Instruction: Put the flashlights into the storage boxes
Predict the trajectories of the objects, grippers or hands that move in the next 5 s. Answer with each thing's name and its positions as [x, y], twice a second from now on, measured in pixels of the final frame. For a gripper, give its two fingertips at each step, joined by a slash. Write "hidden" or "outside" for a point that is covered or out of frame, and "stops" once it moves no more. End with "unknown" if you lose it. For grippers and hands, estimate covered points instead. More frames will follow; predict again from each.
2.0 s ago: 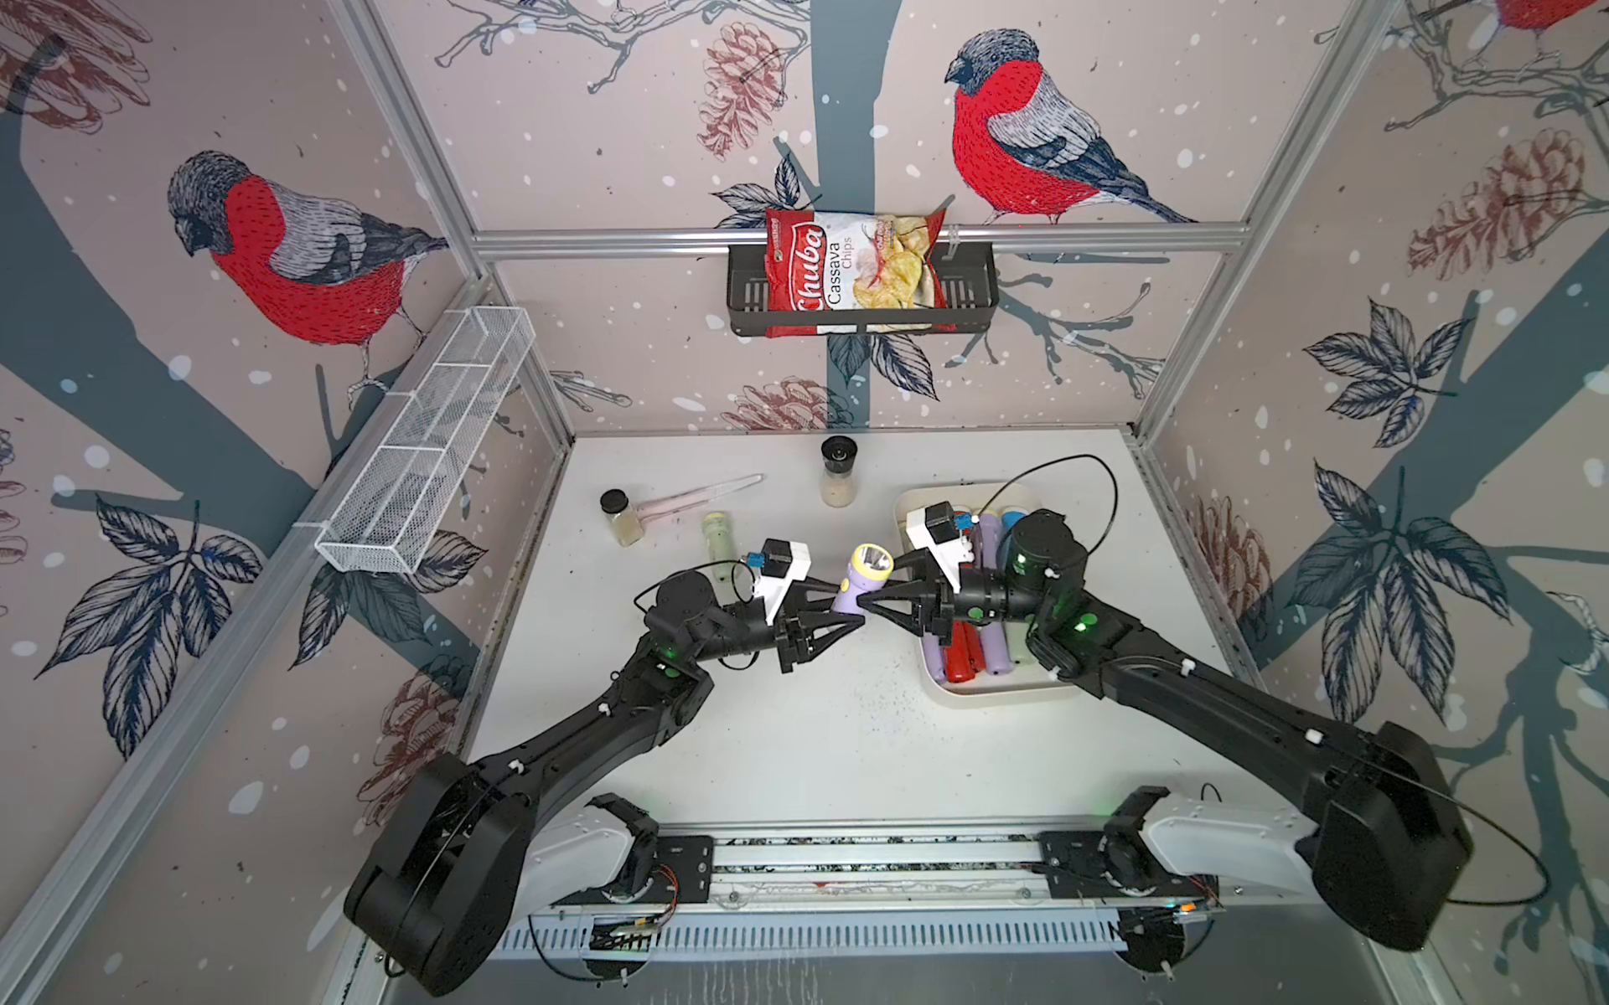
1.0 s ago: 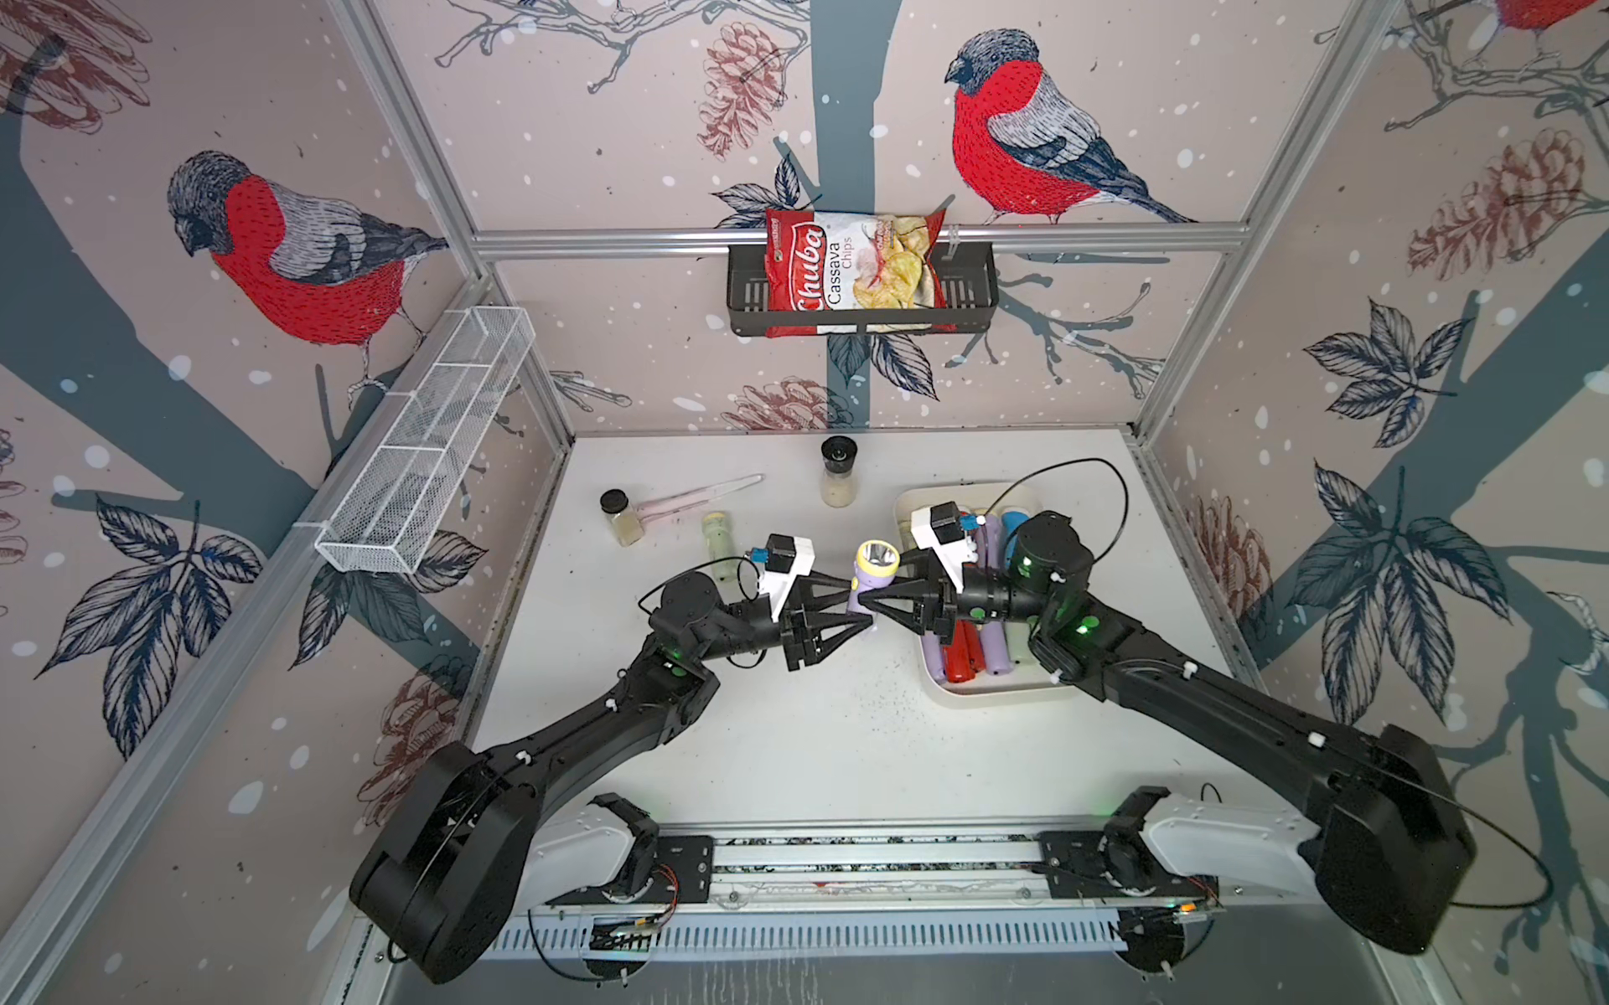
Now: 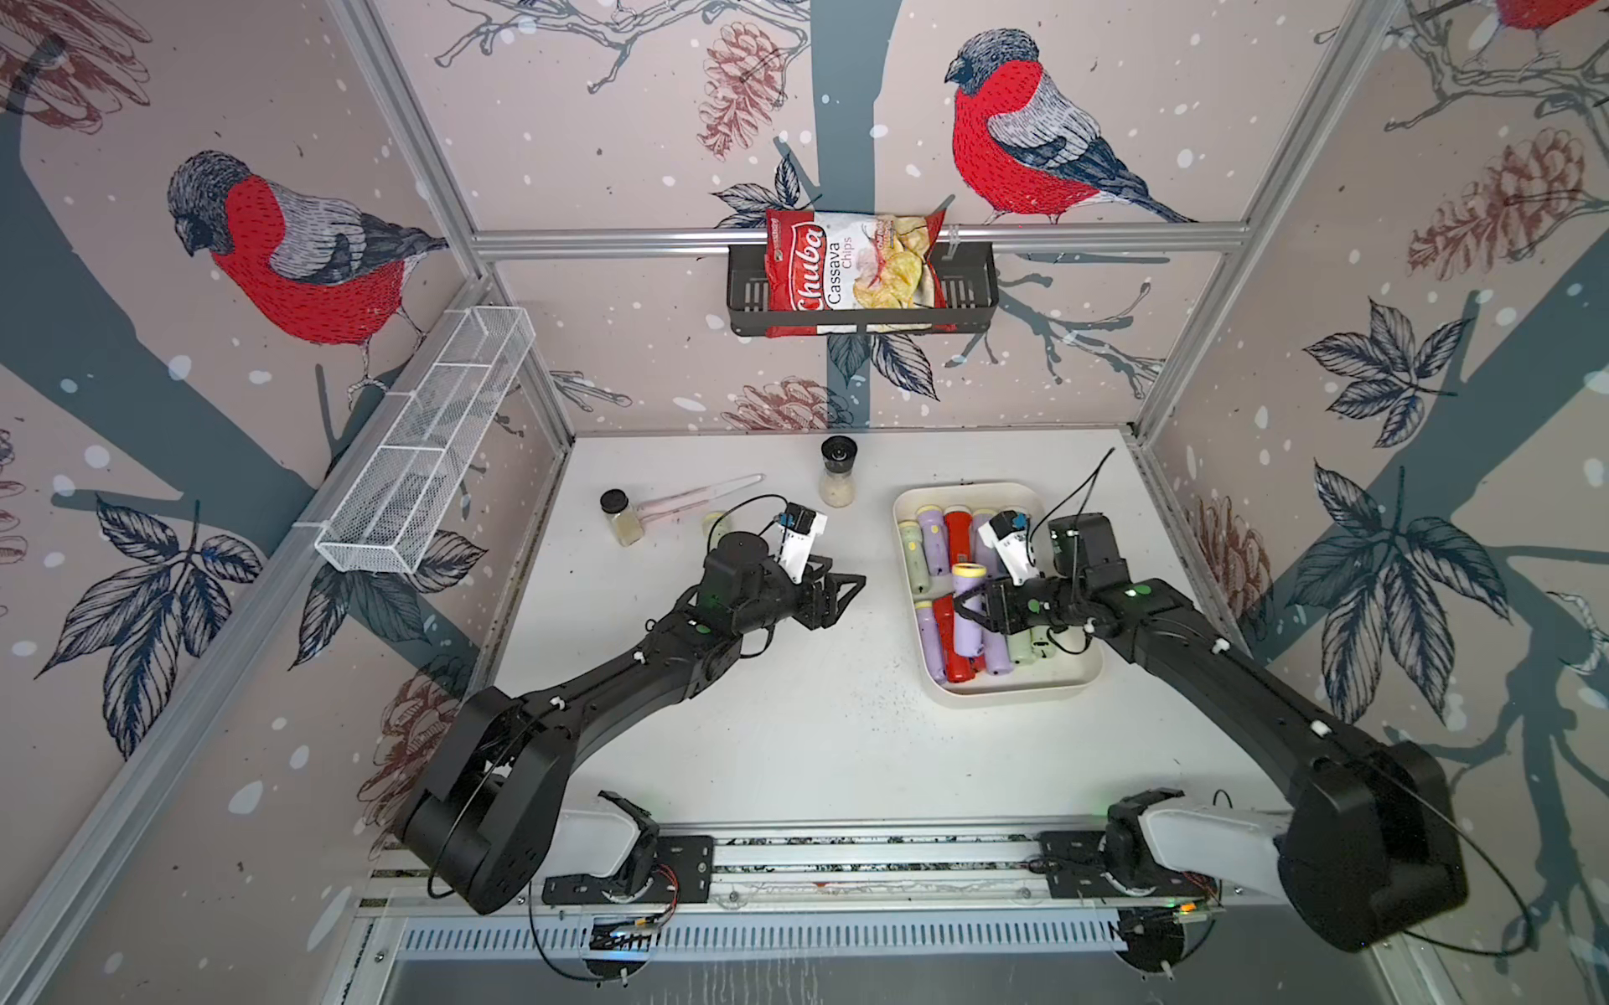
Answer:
purple flashlight with yellow rim: [968, 608] [972, 630] [979, 640] [990, 650] stops
pale green flashlight: [719, 540] [719, 540] [719, 540] hidden hidden hidden hidden hidden hidden [724, 535] [751, 560]
robot's left gripper: [834, 563]/[863, 580] [822, 564]/[854, 579] [818, 563]/[851, 577] [801, 557]/[836, 567] [743, 562]/[781, 559] [713, 577]/[751, 567] [699, 574]/[736, 563] [706, 555]/[735, 548] [706, 559]/[726, 555] [716, 562]/[736, 557] [747, 581]/[767, 577]
robot's right gripper: [955, 604]/[969, 600] [954, 619]/[971, 618] [958, 614]/[988, 613] [964, 603]/[997, 602] [938, 593]/[968, 590] [914, 584]/[941, 582] [898, 574]/[926, 571] [893, 565]/[921, 561] [894, 565]/[921, 560] [908, 564]/[935, 559] [904, 583]/[928, 581]

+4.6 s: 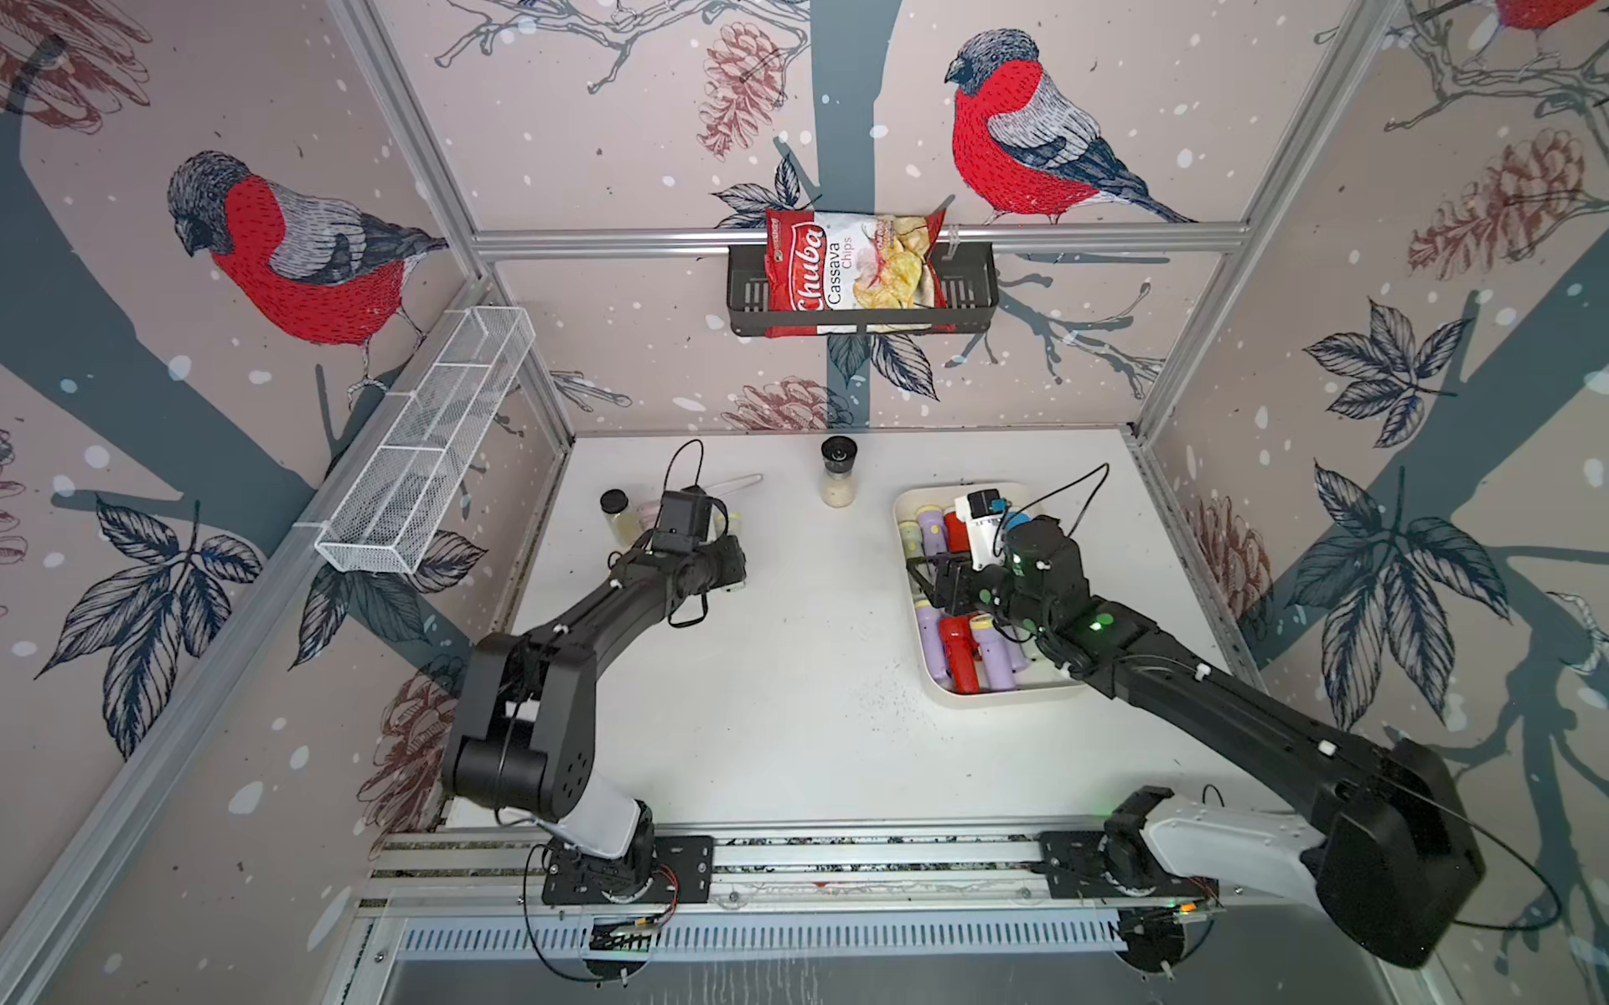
pale green flashlight: [724, 535] [758, 566] [788, 590] [806, 592] [815, 600] [820, 600] [817, 598] [817, 595] [908, 573] [1003, 611] [991, 623]
robot's left gripper: [723, 564]/[743, 559] [753, 589]/[773, 586] [785, 612]/[802, 612] [807, 612]/[823, 615] [812, 619]/[828, 623] [817, 619]/[832, 624] [818, 617]/[833, 622] [816, 612]/[835, 619] [818, 609]/[842, 615] [840, 601]/[864, 607] [849, 605]/[873, 612]
robot's right gripper: [909, 563]/[935, 558] [902, 584]/[925, 583] [887, 575]/[907, 576] [881, 568]/[900, 573] [870, 570]/[888, 575] [831, 579]/[851, 583] [799, 583]/[818, 586] [804, 580]/[821, 581] [895, 549]/[913, 554] [988, 581]/[1010, 588] [972, 602]/[995, 605]

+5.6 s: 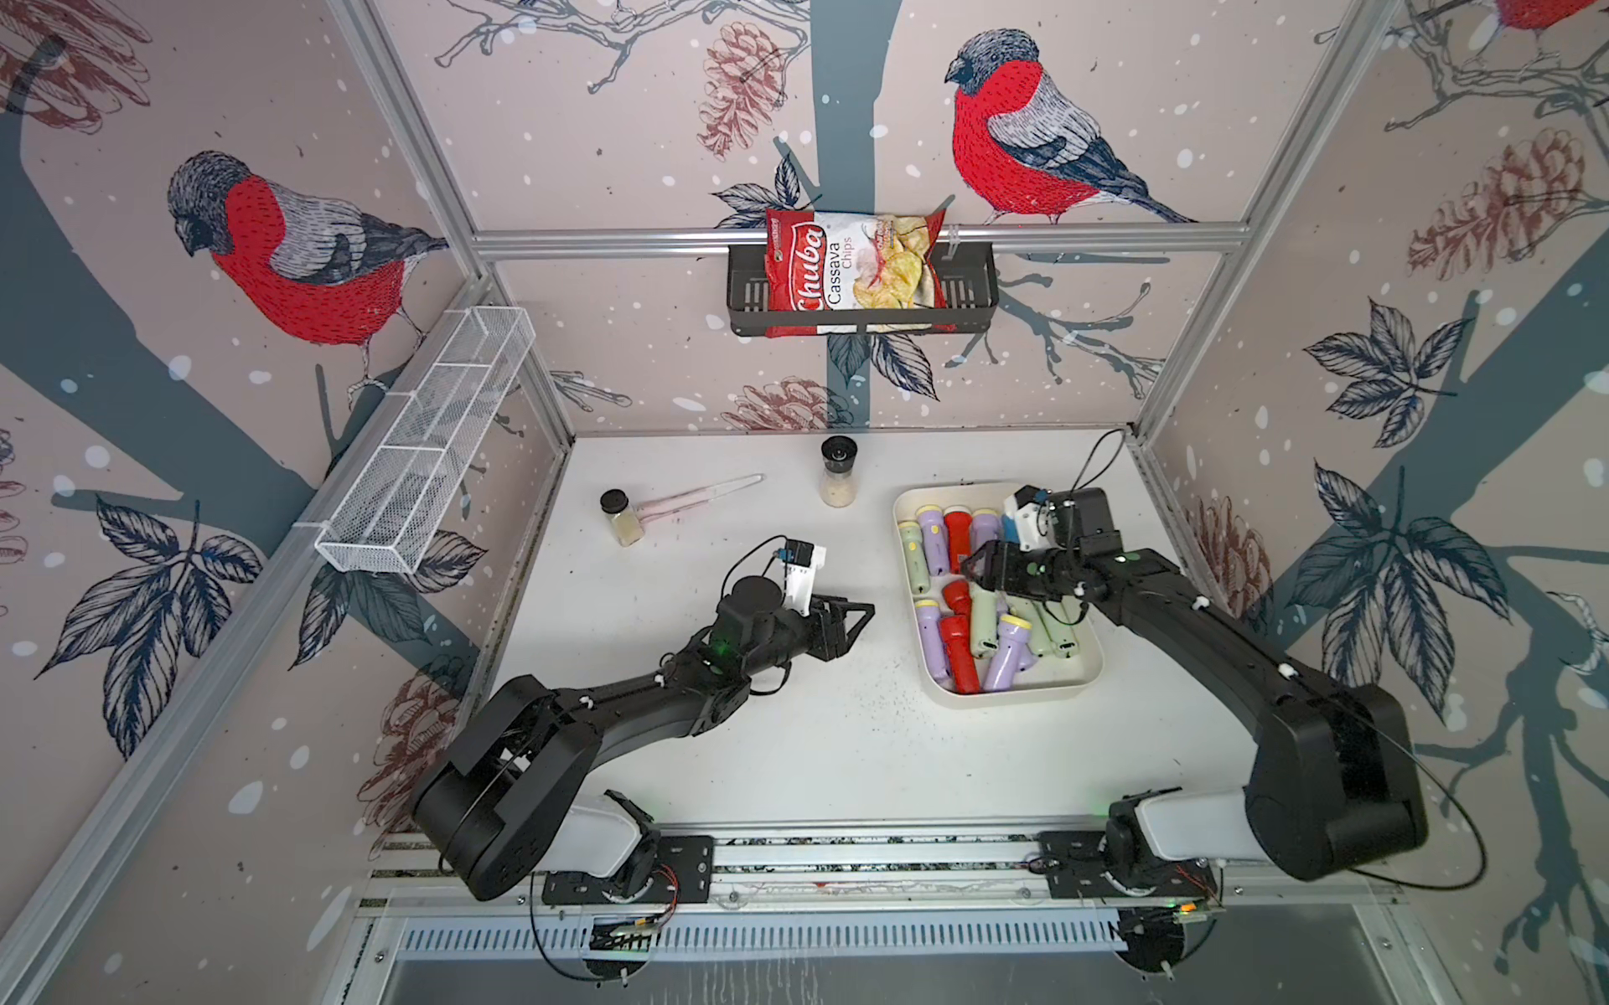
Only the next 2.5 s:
purple flashlight with yellow rim: [1008, 653] [1008, 653] [981, 656] [913, 665] stops
pale green flashlight: [983, 613] [983, 613] [955, 616] [891, 624] stops
cream storage box: [996, 590] [996, 590] [968, 593] [909, 602] stops
robot's left gripper: [849, 602]/[873, 610] [834, 604]/[860, 610] [797, 585]/[824, 588] [704, 554]/[745, 546] [605, 590]/[666, 566] [595, 604]/[655, 585]
robot's right gripper: [963, 567]/[994, 574] [1068, 545]/[1095, 566] [1011, 558]/[1036, 574] [1000, 551]/[1029, 565] [1092, 544]/[1146, 569] [1077, 569]/[1135, 587]

